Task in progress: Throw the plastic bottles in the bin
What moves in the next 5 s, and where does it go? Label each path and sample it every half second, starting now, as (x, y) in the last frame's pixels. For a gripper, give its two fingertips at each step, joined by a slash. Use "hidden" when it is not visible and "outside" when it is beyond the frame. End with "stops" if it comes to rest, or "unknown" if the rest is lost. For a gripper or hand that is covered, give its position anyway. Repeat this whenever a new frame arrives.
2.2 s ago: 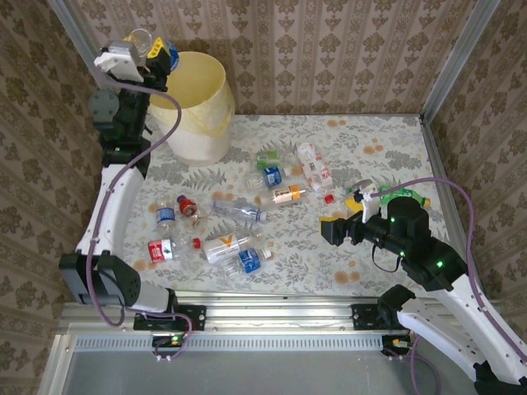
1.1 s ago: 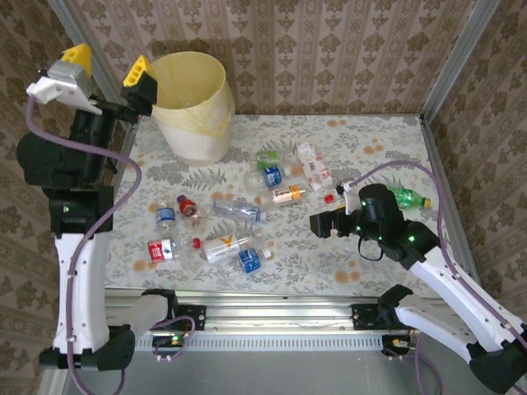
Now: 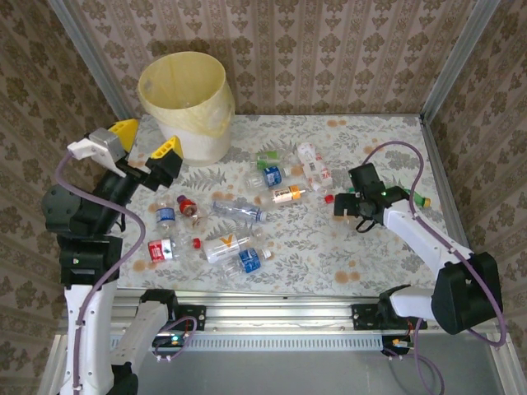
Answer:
clear bottle with green neck band: (352, 207) (352, 207) (353, 207) (354, 204) (348, 191) (338, 179) (323, 185) (310, 189) stops
robot's left gripper: (138, 121)/(174, 137) (142, 124)/(176, 137) (144, 124)/(178, 136) (148, 123)/(180, 134) (187, 127)/(215, 137) (246, 140)/(270, 153) (279, 141)/(299, 150) (291, 149)/(309, 156) (299, 156)/(312, 160) (302, 157)/(313, 161) (304, 160)/(314, 163)
robot's right gripper: (342, 206)/(373, 208) (348, 210)/(375, 214) (348, 215)/(368, 218) (348, 213)/(363, 216) (346, 199)/(361, 201) (332, 194)/(347, 192) (314, 202)/(329, 197) (307, 207)/(321, 201) stops

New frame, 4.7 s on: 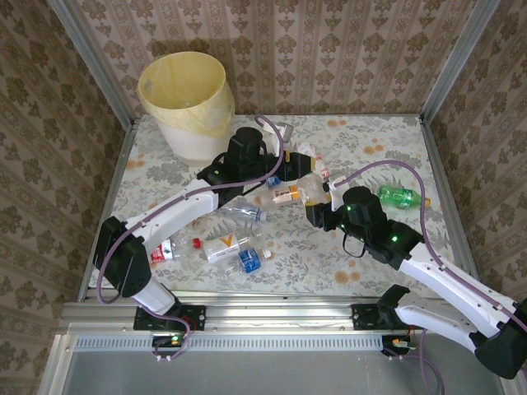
clear bottle with green neck band: (310, 187) (310, 186) (301, 182) (276, 164) (231, 133) (202, 109) (197, 98) (179, 78) (156, 63) (156, 69) (170, 83)
robot's left gripper: (302, 158)/(314, 161) (306, 161)/(315, 163) (307, 160)/(315, 162) (266, 134)/(275, 137) (214, 104)/(227, 108) (178, 81)/(193, 85) (174, 72)/(191, 78) (149, 58)/(169, 64) (128, 50)/(151, 55) (133, 39)/(152, 41) (137, 30)/(173, 30)
robot's right gripper: (308, 204)/(323, 198) (309, 204)/(323, 197) (305, 204)/(327, 195) (304, 212)/(330, 196) (310, 219)/(334, 201) (308, 216)/(333, 197) (310, 214)/(335, 194) (310, 214)/(335, 194) (307, 213)/(332, 191) (304, 210)/(328, 187) (305, 210)/(330, 187)

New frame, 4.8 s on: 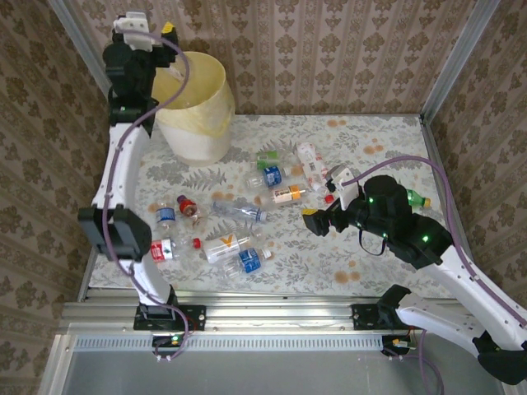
white and red bottle with red cap: (315, 170) (315, 170) (315, 170) (315, 170) (315, 170) (315, 170) (315, 170) (315, 170) (316, 169) (318, 166) (322, 160)
robot's left gripper: (133, 23)/(165, 25) (113, 16)/(158, 16) (97, 70)/(144, 74) (108, 114)/(151, 117) (119, 124)/(158, 126) (133, 144)/(167, 143) (134, 149)/(167, 147) (134, 149)/(167, 147) (134, 149)/(167, 147) (136, 148)/(168, 146) (149, 142)/(178, 139)
robot's right gripper: (304, 210)/(328, 186) (306, 211)/(331, 189) (298, 210)/(323, 191) (296, 202)/(322, 188) (312, 196)/(337, 194) (319, 191)/(338, 192) (320, 193)/(335, 193) (320, 197)/(334, 197) (322, 198)/(333, 198) (324, 198)/(332, 198) (328, 193)/(336, 194)

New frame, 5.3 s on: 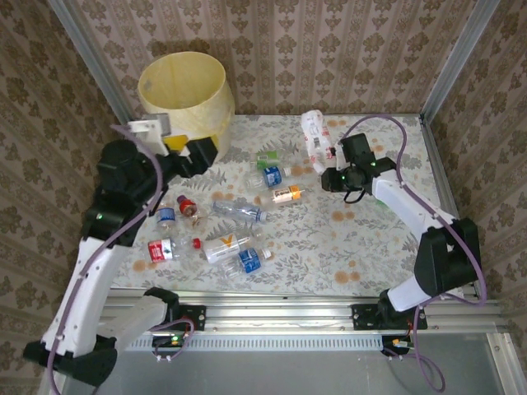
white and red bottle with red cap: (319, 143) (295, 137) (280, 150) (278, 152) (276, 153) (271, 150) (253, 146) (225, 141) (208, 130) (195, 110) (176, 85)
robot's left gripper: (187, 137)/(213, 137) (246, 140)/(267, 140) (266, 143)/(283, 143) (270, 142)/(281, 142) (272, 141)/(276, 141) (268, 138)/(272, 138) (247, 132)/(252, 133) (218, 129)/(223, 131) (201, 119)/(207, 121) (190, 100)/(197, 102) (168, 76)/(177, 80)
robot's right gripper: (325, 183)/(333, 183) (306, 180)/(313, 178) (294, 192)/(301, 189) (292, 196)/(299, 193) (290, 197)/(296, 194) (284, 201)/(301, 192) (285, 207)/(306, 194) (290, 207)/(311, 190) (293, 208)/(314, 189) stops

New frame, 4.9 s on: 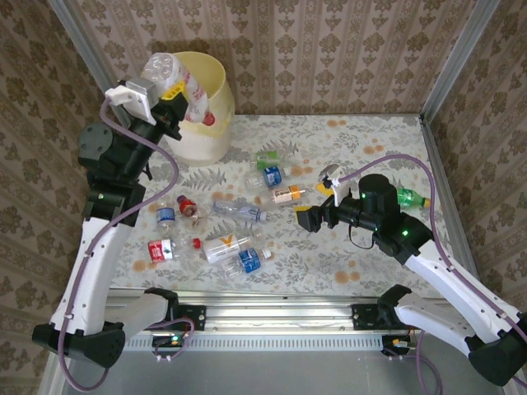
white and red bottle with red cap: (179, 88) (166, 72) (157, 61) (149, 39) (173, 111) stops
clear bottle with orange label: (283, 195) (283, 195) (283, 195) (283, 195) (283, 195) (283, 195) (283, 195) (283, 194) (288, 201) (300, 207) (308, 213)
robot's left gripper: (173, 80)/(180, 83) (158, 64)/(167, 68) (146, 53)/(155, 56) (140, 31)/(148, 33) (149, 55)/(178, 53) (124, 64)/(166, 76) (131, 102)/(171, 111) (171, 103)/(208, 121) (206, 114)/(240, 138) (235, 131)/(263, 155) (249, 144)/(274, 166)
robot's right gripper: (295, 208)/(316, 188) (295, 208)/(316, 188) (295, 209)/(316, 188) (294, 210)/(315, 190) (293, 202)/(317, 189) (282, 196)/(306, 205) (284, 187)/(305, 202) (287, 185)/(305, 197) (294, 188)/(310, 196) (294, 191)/(312, 199) (300, 197)/(313, 202)

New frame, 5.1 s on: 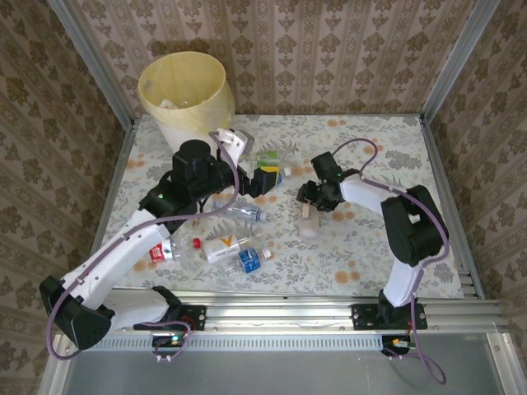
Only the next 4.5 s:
clear bottle with orange label: (309, 214) (311, 186) (309, 179) (305, 177) (300, 172) (279, 156) (236, 123) (185, 81) (157, 55) (150, 45)
robot's left gripper: (252, 148)/(277, 169) (274, 166)/(294, 179) (297, 174)/(311, 183) (304, 177)/(313, 184) (304, 176)/(311, 181) (284, 164)/(293, 170) (235, 132)/(248, 138) (181, 88)/(200, 96) (147, 57)/(169, 63) (145, 51)/(167, 57)
robot's right gripper: (302, 199)/(316, 204) (302, 163)/(315, 169) (300, 158)/(314, 163) (297, 156)/(311, 160) (294, 154)/(311, 159) (290, 155)/(313, 158) (298, 166)/(321, 165) (301, 176)/(325, 176) (304, 180)/(329, 179) (306, 179)/(331, 179)

